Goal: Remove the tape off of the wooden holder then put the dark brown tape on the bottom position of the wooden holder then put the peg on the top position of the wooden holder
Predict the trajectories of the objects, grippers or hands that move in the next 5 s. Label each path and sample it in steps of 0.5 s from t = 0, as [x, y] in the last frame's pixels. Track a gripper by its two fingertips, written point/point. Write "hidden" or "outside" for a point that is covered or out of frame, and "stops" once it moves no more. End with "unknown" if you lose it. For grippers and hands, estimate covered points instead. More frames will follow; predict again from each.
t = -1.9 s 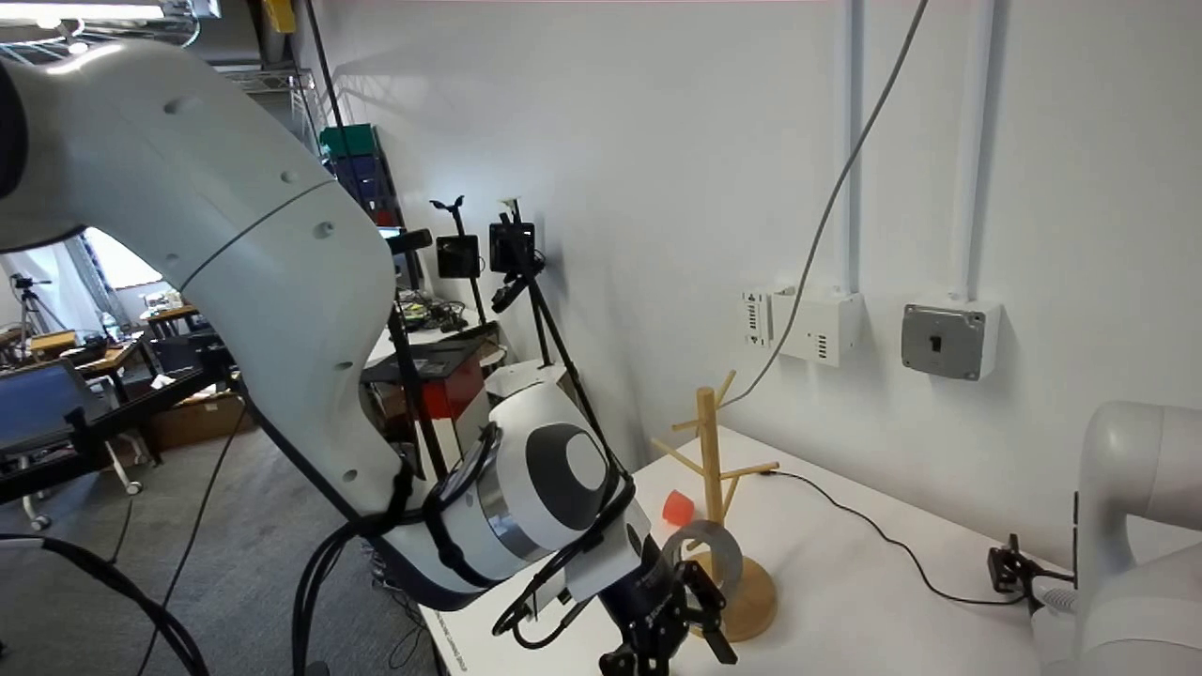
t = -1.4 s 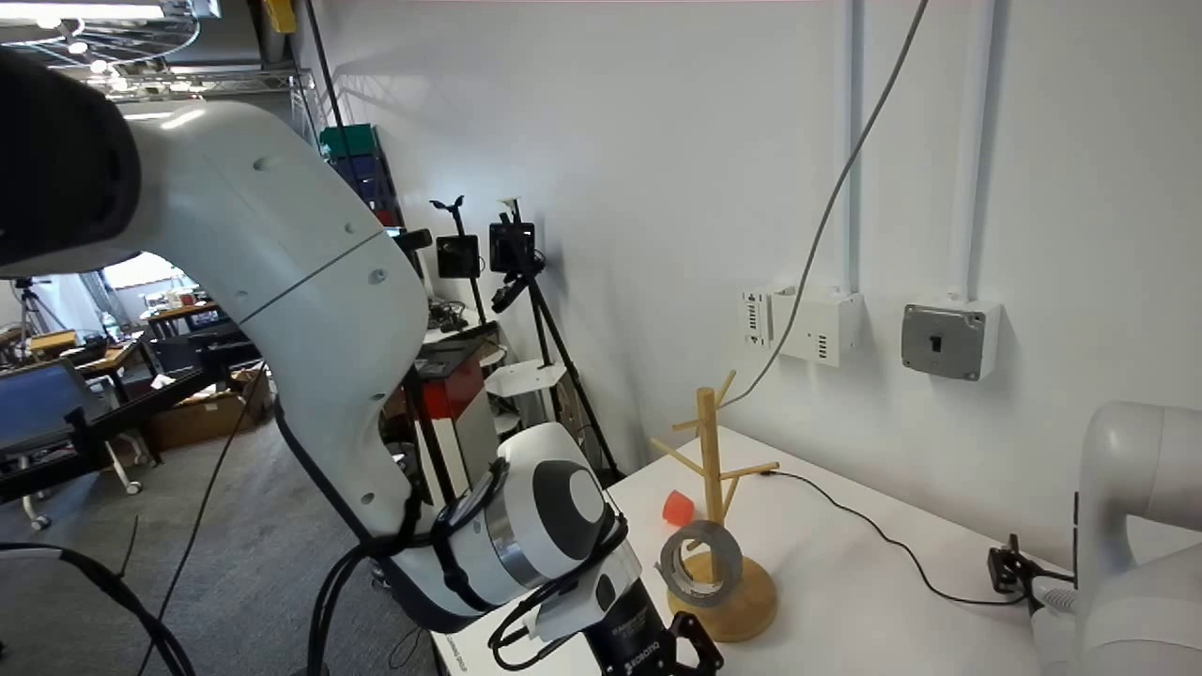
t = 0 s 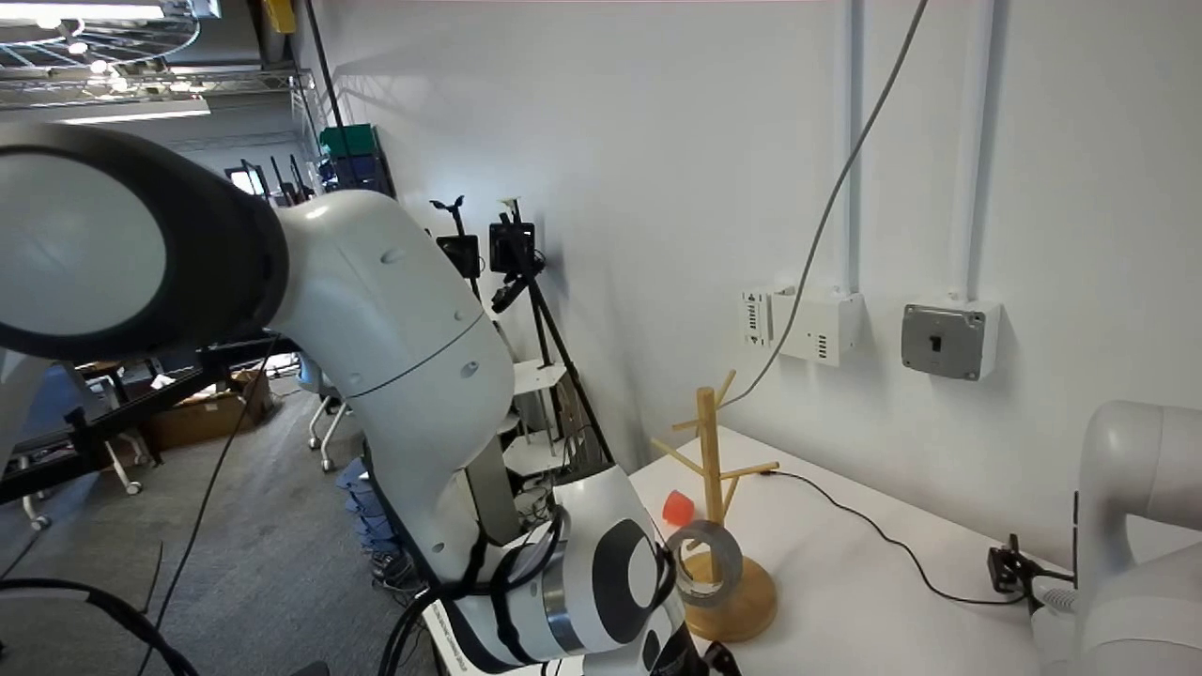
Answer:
blue plastic peg: hidden hidden hidden hidden [757, 668] [739, 629] [716, 575] [694, 523] [685, 468] [680, 428] [680, 428]
gripper: outside outside outside outside outside [740, 660]/[761, 622] [709, 578]/[720, 543] [689, 540]/[694, 509] [681, 475]/[684, 447] [681, 438]/[684, 409] [673, 448]/[681, 414]

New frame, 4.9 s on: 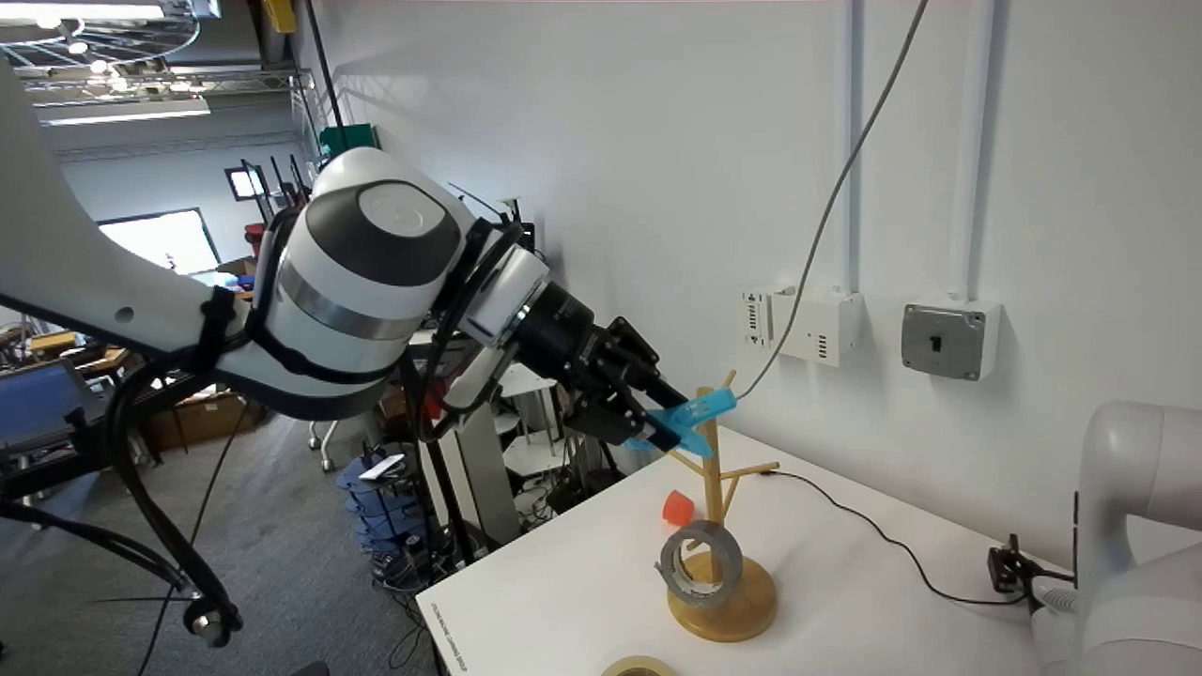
blue plastic peg: [682, 424] [675, 437] [672, 445] [670, 450] [667, 442] [664, 423] [670, 415] [697, 429] [728, 444] [720, 433] [711, 423]
gripper: [676, 443]/[684, 410] [666, 459]/[675, 423] [666, 470]/[675, 432] [666, 474]/[675, 437] [662, 467]/[671, 430] [661, 443]/[669, 406] [661, 434]/[670, 396] [698, 456]/[708, 416] [729, 465]/[738, 425] [720, 446]/[728, 408] [709, 441]/[716, 403]

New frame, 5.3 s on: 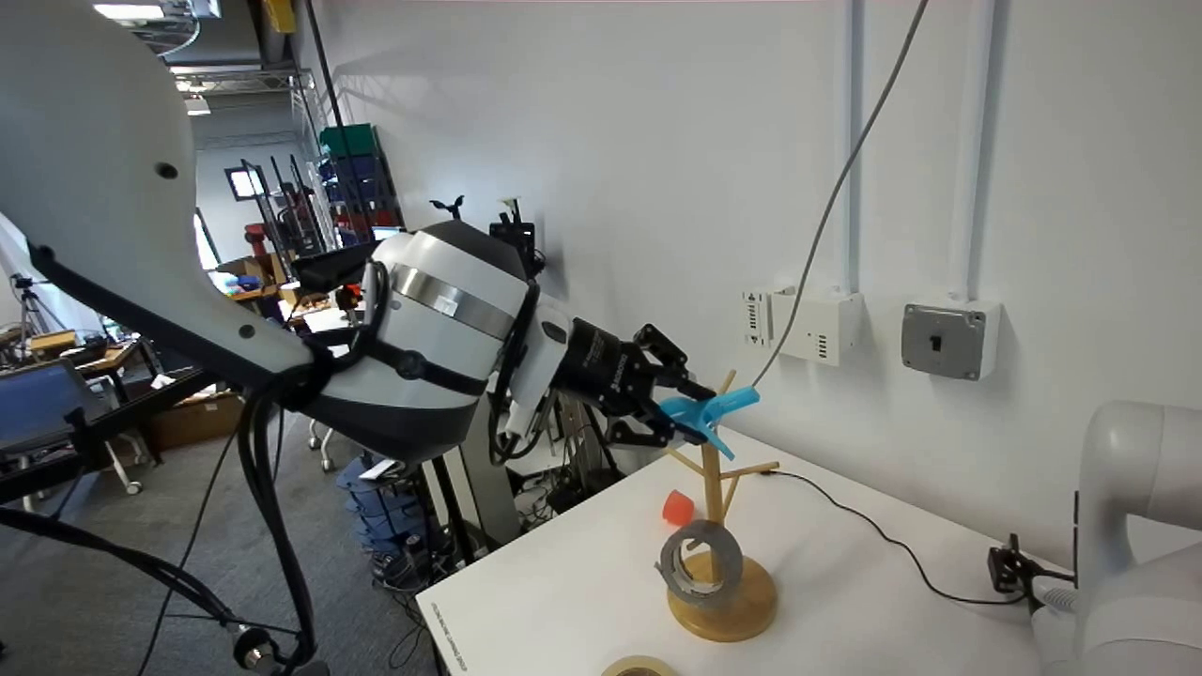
blue plastic peg: [706, 417] [701, 423] [698, 429] [697, 435] [699, 462] [696, 466] [677, 462] [674, 463] [679, 466] stops
gripper: [705, 439]/[712, 402] [699, 443]/[706, 406] [698, 453]/[705, 416] [696, 449]/[702, 413] [680, 470]/[693, 403] [678, 477]/[693, 409] [684, 469]/[701, 400] [690, 438]/[710, 361] [684, 418]/[714, 332] [658, 434]/[701, 349] [638, 438]/[688, 355]

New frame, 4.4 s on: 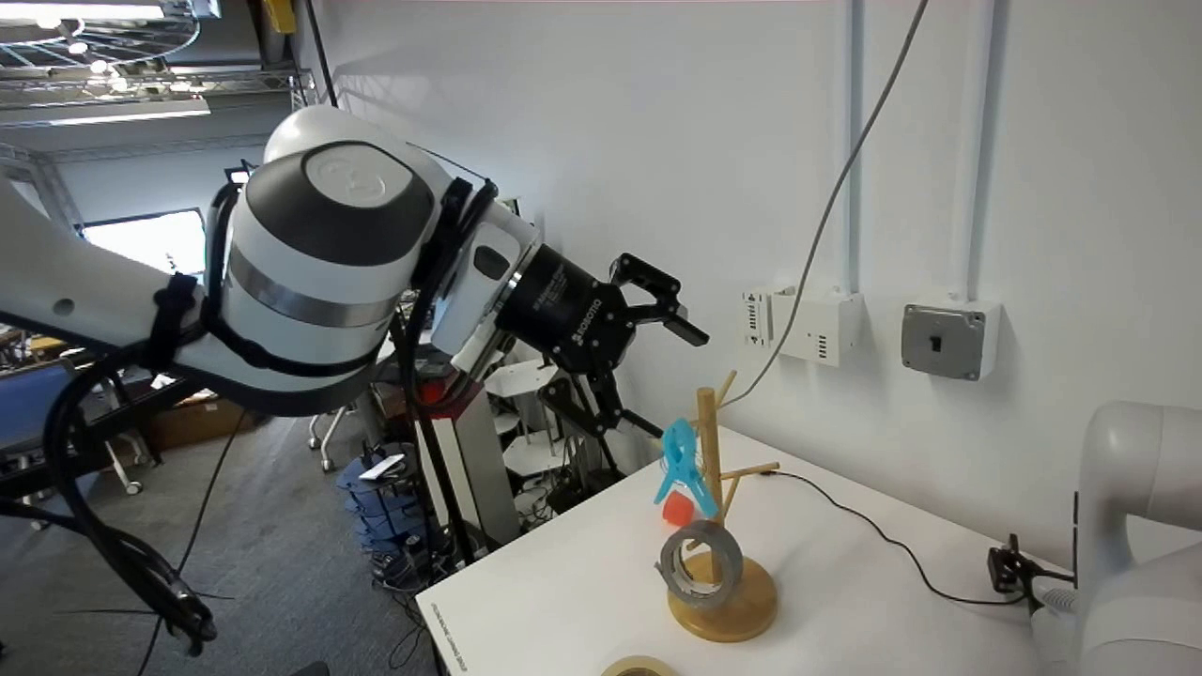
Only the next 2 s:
gripper: [663, 432]/[703, 346] [642, 438]/[691, 355] [628, 436]/[682, 353] stops

